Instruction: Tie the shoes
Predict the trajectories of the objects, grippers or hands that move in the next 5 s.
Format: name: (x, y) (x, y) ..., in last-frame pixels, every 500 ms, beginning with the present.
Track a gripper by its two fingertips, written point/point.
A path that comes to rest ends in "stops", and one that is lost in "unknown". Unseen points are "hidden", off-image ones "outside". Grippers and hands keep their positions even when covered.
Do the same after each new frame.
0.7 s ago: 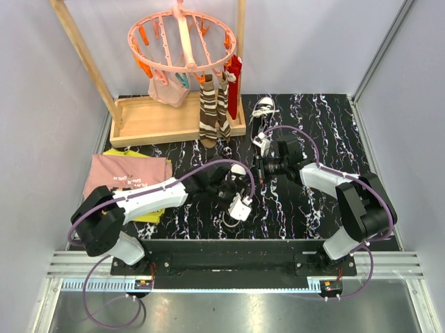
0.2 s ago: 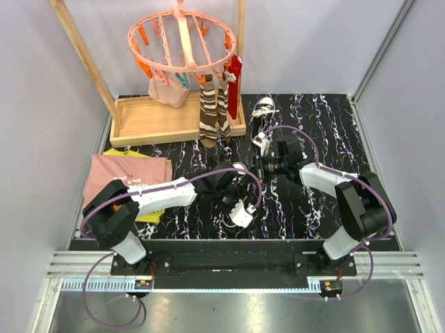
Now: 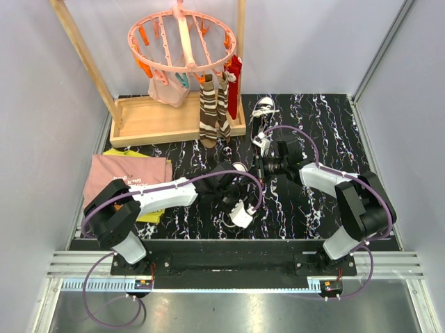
left gripper: (247, 197)/(251, 191) (243, 194)/(247, 189) (237, 193)/(241, 188) (227, 196)/(229, 192) (220, 198)/(222, 195) (216, 199)/(218, 196) (215, 199)/(217, 196) (214, 200)/(217, 197) (214, 200)/(216, 198) (209, 204)/(212, 201) (199, 207)/(211, 208)
right gripper: (244, 178)/(245, 180) (244, 178)/(245, 180) (244, 178)/(245, 180) (246, 180)/(247, 182) (251, 182)/(253, 184) (258, 181)/(259, 183) (260, 180)/(262, 182) (261, 180)/(262, 182) (260, 180)/(261, 182) (265, 175)/(266, 177) (264, 171)/(268, 175)

